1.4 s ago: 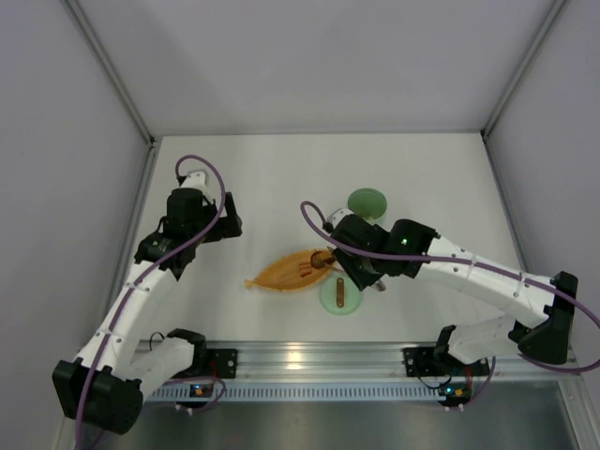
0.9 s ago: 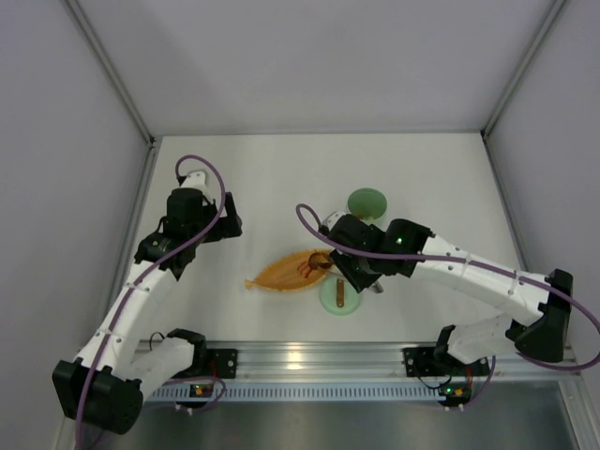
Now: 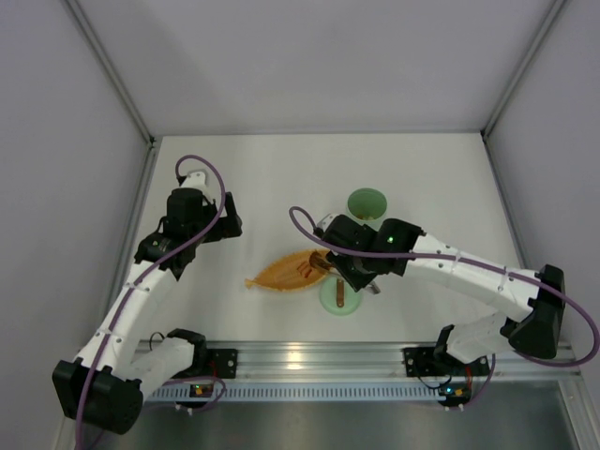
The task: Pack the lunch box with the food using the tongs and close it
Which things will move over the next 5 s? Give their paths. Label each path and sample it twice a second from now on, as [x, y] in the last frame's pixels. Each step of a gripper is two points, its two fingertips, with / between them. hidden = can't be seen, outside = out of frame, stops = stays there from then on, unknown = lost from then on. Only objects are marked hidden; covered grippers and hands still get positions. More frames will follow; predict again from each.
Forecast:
metal tongs: [344, 272] [342, 265] [354, 239] [384, 220] [393, 224] [388, 225] [367, 232] [345, 263] [332, 270] [328, 270] [326, 271]
dark brown oblong food piece: [319, 263] [318, 255] [327, 223] [358, 194] [363, 214] hidden hidden hidden hidden hidden hidden
right gripper: [350, 283]/[356, 274] [348, 275]/[354, 265] [361, 253]/[368, 244] [389, 236]/[399, 228] [393, 238]/[408, 229] [390, 240]/[407, 228] [372, 246]/[386, 232] [349, 274]/[360, 260] [335, 280]/[346, 266] [331, 280]/[342, 266] [329, 281]/[340, 268]

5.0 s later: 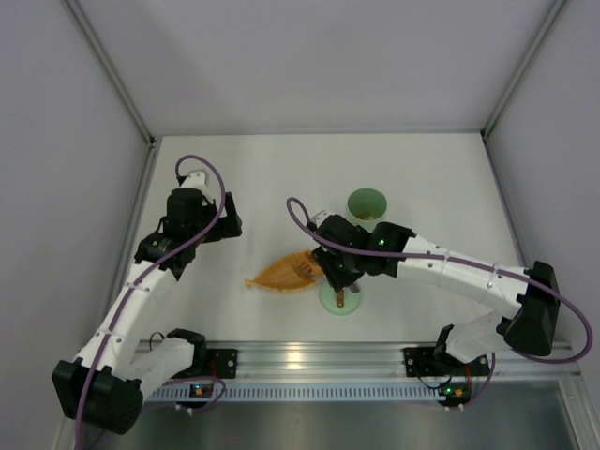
metal tongs: [326, 271] [328, 271] [329, 254] [358, 226] [384, 215] [391, 216] [393, 217] [434, 196] [430, 193] [422, 210] [423, 213]
red striped meat piece: [306, 268] [308, 264] [307, 243] [336, 208] [363, 193] [369, 195] [369, 217] stops
right gripper: [329, 281]/[340, 268] [331, 280]/[340, 270] [333, 266]/[343, 255] [362, 241]/[374, 231] [387, 230]/[401, 221] [394, 231]/[407, 222] [394, 232]/[410, 223] [426, 204]/[448, 202] [420, 201]/[438, 203] [410, 213]/[431, 220] [405, 217]/[435, 228]

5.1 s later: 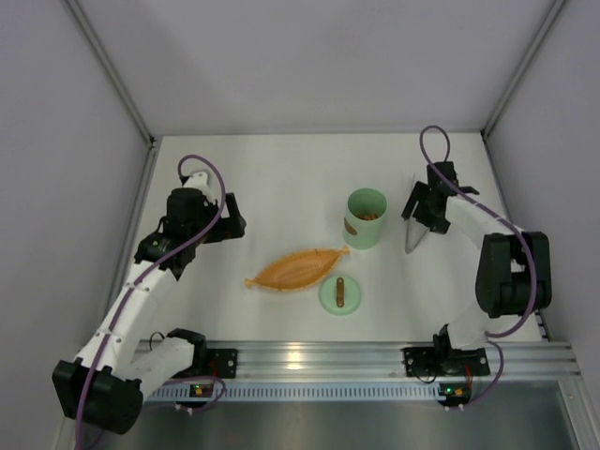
green lid with brown handle: [340, 293] [340, 293] [340, 293] [340, 293] [340, 293] [340, 293] [343, 292] [347, 289] [365, 227] [365, 195] [366, 198]
right gripper: [404, 217]/[436, 230] [382, 237]/[409, 245] [340, 285]/[363, 286] [330, 295]/[352, 296] [330, 299]/[349, 299] [334, 301]/[346, 301] [339, 300]/[348, 300] [346, 297]/[355, 297] [365, 234]/[373, 234] [361, 201]/[370, 201] [363, 202]/[373, 202]

